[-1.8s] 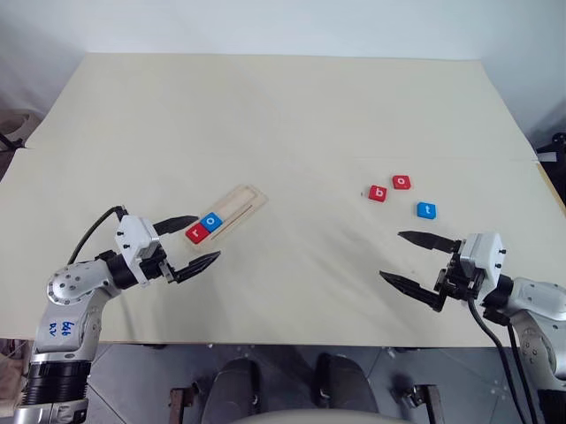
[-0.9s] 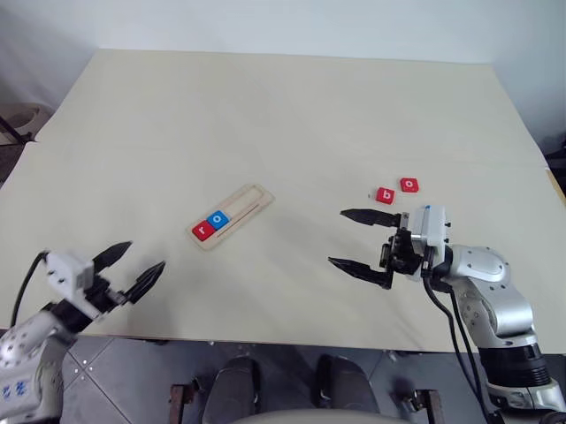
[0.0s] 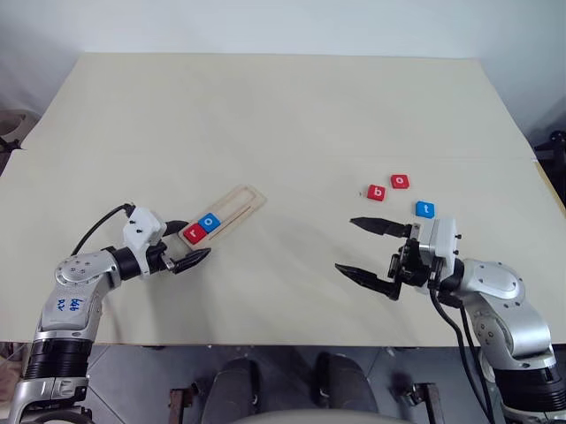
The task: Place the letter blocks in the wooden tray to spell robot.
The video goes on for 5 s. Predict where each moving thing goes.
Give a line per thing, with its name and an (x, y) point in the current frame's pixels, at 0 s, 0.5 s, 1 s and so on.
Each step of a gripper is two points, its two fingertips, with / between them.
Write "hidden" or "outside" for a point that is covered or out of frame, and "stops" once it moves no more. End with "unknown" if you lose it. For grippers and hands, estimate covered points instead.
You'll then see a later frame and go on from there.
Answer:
wooden tray: (222, 218) (249, 224) (307, 242) (330, 249) (329, 248) (326, 247) (322, 246) (319, 246) stops
red letter r block: (195, 233) (217, 236) (272, 240) (295, 241) (294, 240) (293, 239) (287, 239) (285, 239) (282, 239) stops
blue letter o block: (209, 223) (233, 228) (290, 239) (313, 243) (313, 242) (311, 242) (306, 241) (303, 241) (300, 241) stops
red letter b block: (376, 193) (385, 195) (385, 195) (385, 195) (384, 194) (383, 193) (377, 191) (374, 190) (371, 188) (385, 192) (398, 239)
left gripper: (188, 223)/(211, 248) (214, 225)/(229, 253) (274, 228)/(277, 260) (281, 226)/(283, 259) (238, 220)/(251, 254) (203, 212)/(225, 246) (212, 208)/(233, 243) (215, 210)/(236, 245) (217, 212)/(239, 248) (234, 218)/(251, 257) (249, 217)/(262, 258)
right gripper: (349, 220)/(334, 264) (363, 223)/(347, 266) (425, 252)/(398, 287) (447, 250)/(414, 279) (438, 218)/(404, 236) (431, 195)/(398, 204) (432, 198)/(406, 202) (410, 193)/(385, 197) (388, 188)/(363, 191) (398, 190)/(376, 194) (410, 237)/(388, 240)

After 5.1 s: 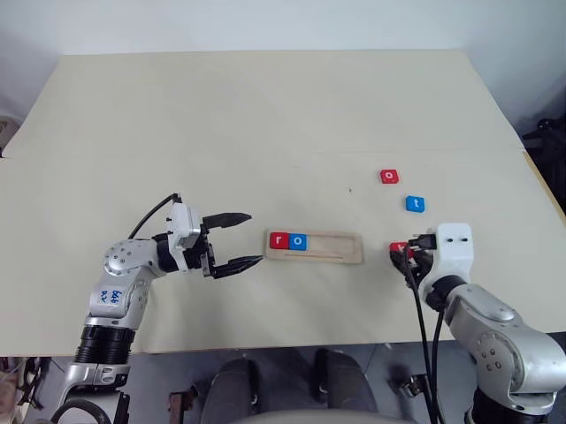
red letter b block: (400, 250) (400, 253) (399, 253) (400, 250) (339, 228) (327, 239) (323, 244) stops
left gripper: (252, 216)/(264, 257) (250, 220)/(262, 261) (254, 228)/(264, 272) (253, 231)/(263, 275) (253, 226)/(264, 270) (250, 225)/(264, 270) (249, 225)/(264, 269) (249, 225)/(263, 269) (249, 227)/(262, 270) (248, 224)/(261, 267) (245, 215)/(258, 255)
right gripper: (412, 248)/(390, 252) (411, 227)/(383, 250) (406, 231)/(405, 269) (399, 240)/(399, 260) (341, 218)/(340, 238) (327, 224)/(328, 251) (336, 216)/(333, 250) (332, 246)/(331, 256) (322, 249)/(322, 253) (336, 248)/(333, 253) (451, 251)/(426, 265)

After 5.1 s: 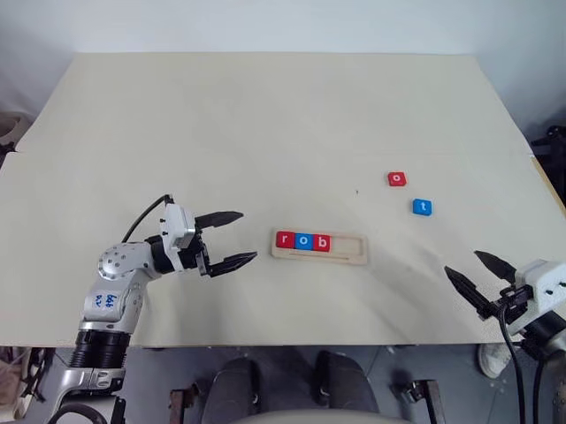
red letter o block: (397, 178) (394, 178) (397, 178) (394, 178) (390, 178) (392, 192) (401, 249) (402, 251) (403, 252) (383, 242) (341, 237)
left gripper: (244, 214)/(257, 253) (250, 214)/(263, 254) (255, 219)/(268, 260) (254, 218)/(268, 259) (254, 218)/(268, 259) (258, 218)/(271, 259) (264, 222)/(273, 262) stops
right gripper: (474, 252)/(444, 267) (461, 199)/(424, 216) (436, 185)/(401, 201) (421, 181)/(392, 192) (407, 177)/(384, 183) (402, 188)/(383, 193) (411, 247)/(391, 251) (410, 222)/(392, 254) (401, 233)/(398, 268) (385, 233)/(382, 252) (341, 227)/(339, 249)

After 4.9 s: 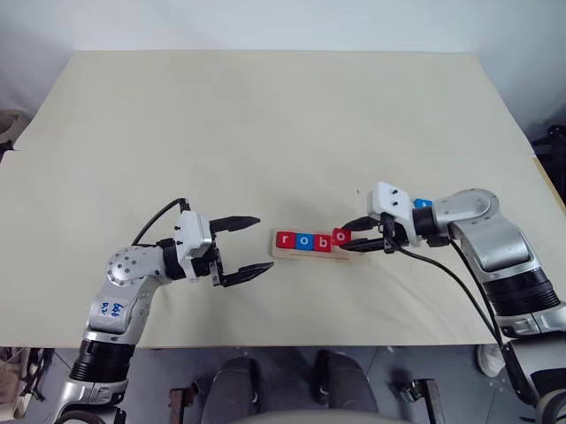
red letter o block: (341, 236) (341, 244) (340, 246) (340, 241) (340, 239) (335, 241) (335, 242) stops
blue letter t block: (423, 207) (423, 207) (422, 207) (423, 207) (423, 207) (423, 207) (425, 208) (426, 208) (424, 207) (422, 206) (410, 225)
right gripper: (341, 227)/(340, 246) (338, 227)/(337, 261) (348, 240)/(347, 259) (343, 246)/(342, 252) (348, 239)/(348, 242) (344, 240)/(344, 244) (382, 237)/(376, 246) (428, 230)/(409, 245) (430, 216)/(406, 224) (431, 202)/(402, 204) (417, 220)/(396, 222)

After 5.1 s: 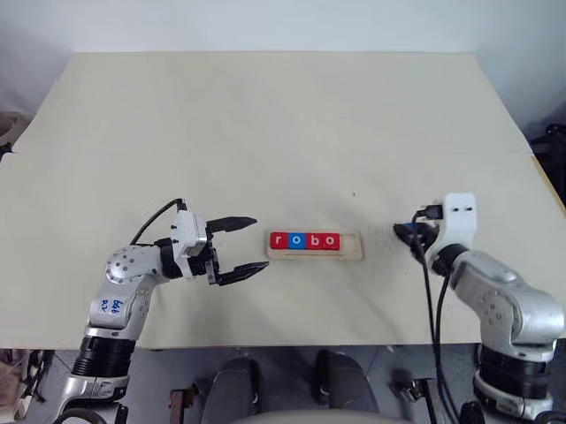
blue letter t block: (407, 230) (393, 250) (392, 249) (385, 248) (360, 234) (348, 242) stops
left gripper: (257, 220)/(270, 262) (264, 223)/(274, 266) (262, 227)/(272, 270) (260, 233)/(269, 277) (257, 231)/(268, 275) (256, 230)/(268, 274) (256, 229)/(268, 272) stops
right gripper: (415, 224)/(394, 227) (411, 222)/(379, 229) (398, 231)/(387, 258) (389, 239)/(386, 258) (363, 225)/(361, 246) (347, 229)/(349, 254) (342, 225)/(346, 246) (337, 240)/(337, 244) (345, 241)/(345, 245) (353, 243)/(353, 247) (361, 246)/(361, 249)

